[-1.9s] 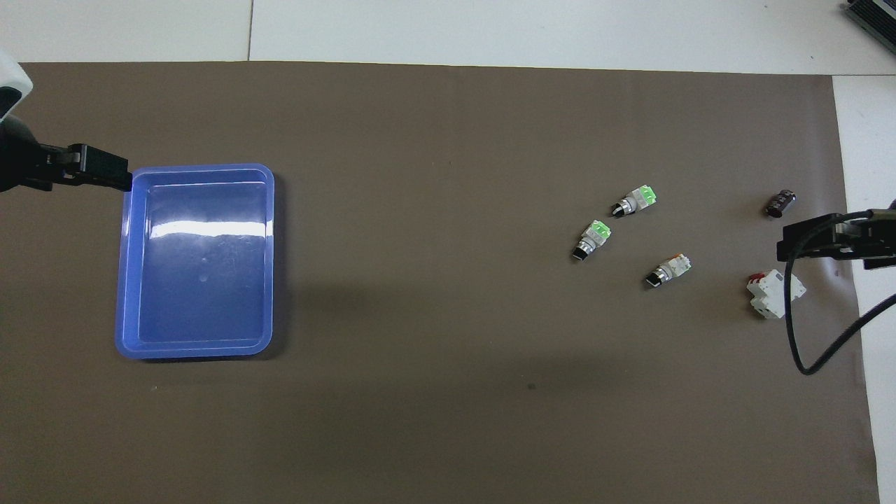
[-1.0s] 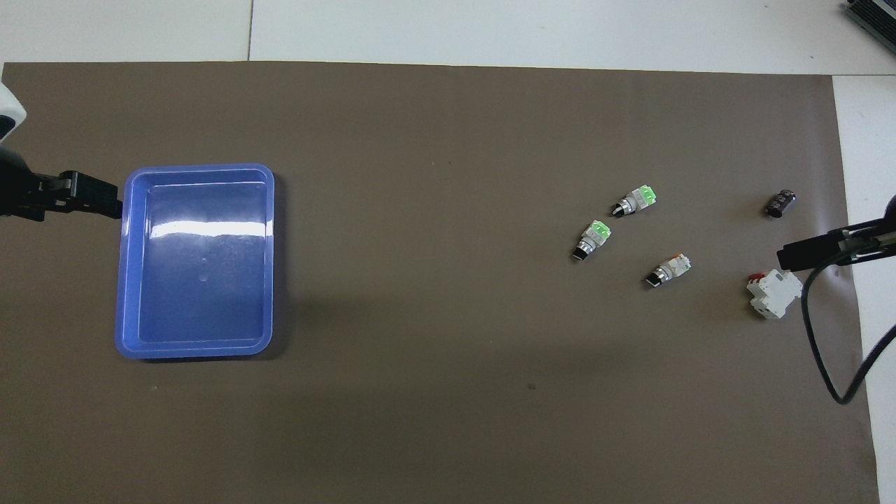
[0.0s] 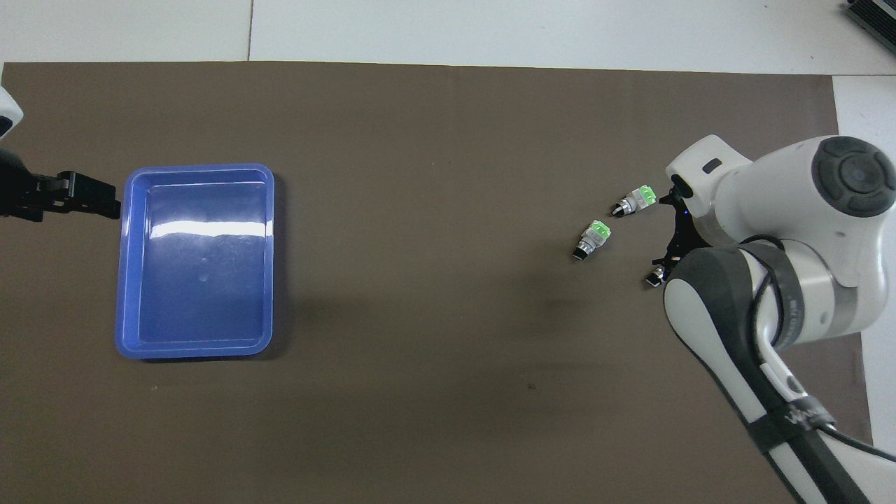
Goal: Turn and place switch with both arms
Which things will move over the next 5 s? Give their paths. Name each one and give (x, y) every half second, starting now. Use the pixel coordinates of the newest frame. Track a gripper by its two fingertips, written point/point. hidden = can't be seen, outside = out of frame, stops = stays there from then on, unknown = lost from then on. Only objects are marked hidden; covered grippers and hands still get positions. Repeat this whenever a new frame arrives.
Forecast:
white and green selector switch with black knob: (592, 241) (592, 241) (592, 241) (592, 241) (593, 242) (586, 246) (518, 232) (405, 235) (344, 243) (337, 245) (333, 246)
robot's left gripper: (113, 210)/(40, 213) (115, 210)/(42, 212) (119, 214)/(47, 216) (122, 222)/(50, 225) (123, 221)/(51, 223) (125, 222)/(54, 225) (143, 225)/(73, 226) (218, 240)/(168, 260) (264, 231)/(238, 263) (286, 222)/(269, 253) (313, 218)/(298, 248)
robot's right gripper: (665, 204)/(658, 260) (616, 197)/(631, 247) (583, 211)/(606, 255) (583, 222)/(606, 264) (588, 231)/(602, 258) (590, 237)/(600, 256) (501, 213)/(508, 236) (390, 213)/(392, 242) (351, 228)/(352, 258) (348, 226)/(349, 257) (344, 228)/(345, 258)

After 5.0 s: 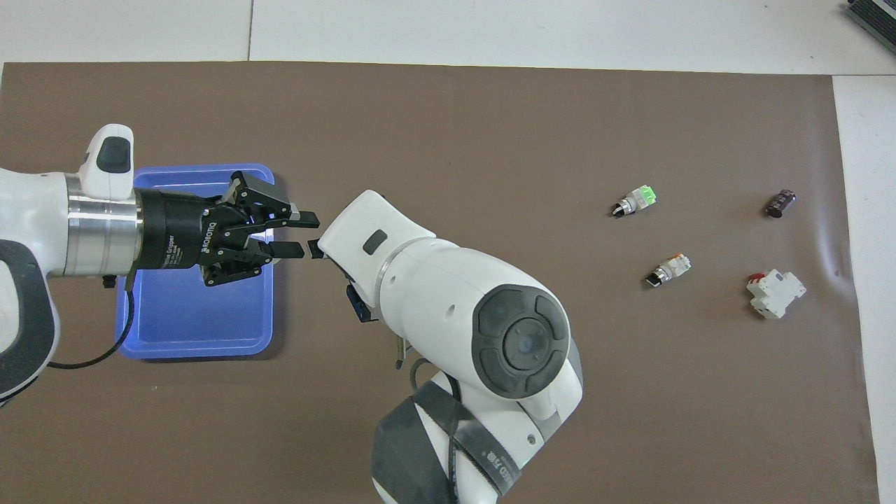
white and green selector switch with black knob: (333, 246) (333, 246) (333, 246) hidden hidden hidden hidden (330, 232) (325, 236) (319, 240) (314, 238)
robot's left gripper: (313, 218)/(299, 248) (313, 227)/(302, 249) (314, 240)/(304, 256) (320, 244)/(312, 255) (319, 246)/(315, 251) (319, 245)/(315, 251) (317, 243)/(315, 251) (312, 226)/(312, 235) (304, 231)/(306, 239) (297, 235)/(300, 242) (295, 234)/(299, 242)

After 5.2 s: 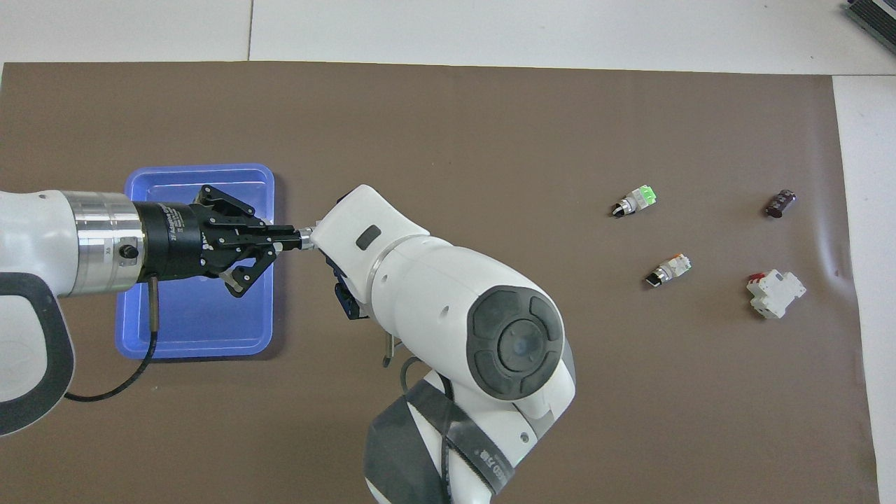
white and green selector switch with black knob: (312, 237) (296, 230) (278, 238) (252, 257) (220, 277) (194, 281) (175, 279) (136, 283) (149, 287) stops
robot's left gripper: (289, 232)/(293, 239) (264, 225)/(267, 232) (245, 230)/(246, 238) (226, 252)/(222, 258) (206, 262)/(200, 266) (178, 271)/(171, 272) (148, 273)/(141, 274) (121, 281)/(114, 281) (134, 277)/(114, 276) (140, 249)/(101, 244) (174, 231)/(132, 225)
robot's right gripper: (334, 221)/(334, 255) (379, 183)/(371, 256) (534, 125)/(509, 190) (654, 109)/(608, 160) (773, 166)/(701, 189) outside/(845, 243) (891, 245)/(813, 245) (875, 240)/(796, 241) stops

